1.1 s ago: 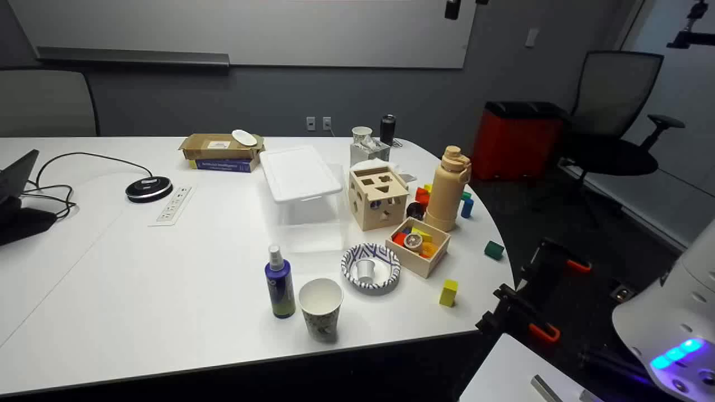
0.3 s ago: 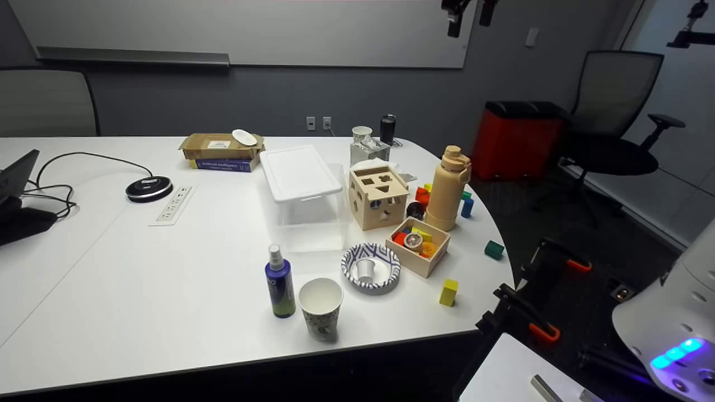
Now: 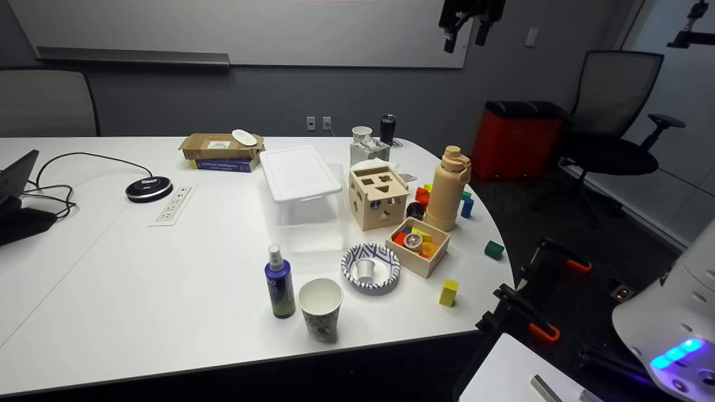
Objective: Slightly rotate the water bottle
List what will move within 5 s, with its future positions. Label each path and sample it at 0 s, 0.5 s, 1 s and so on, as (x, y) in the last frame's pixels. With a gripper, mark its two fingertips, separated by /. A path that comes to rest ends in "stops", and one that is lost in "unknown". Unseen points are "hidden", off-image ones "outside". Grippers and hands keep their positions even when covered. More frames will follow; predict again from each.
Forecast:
gripper: (477, 45)/(449, 51) (474, 87)/(448, 92) (470, 121)/(446, 128) (470, 136)/(447, 143) (463, 143)/(441, 152) (462, 146)/(440, 155) (461, 147)/(439, 155) (457, 148)/(435, 156) (453, 152)/(443, 156) stops

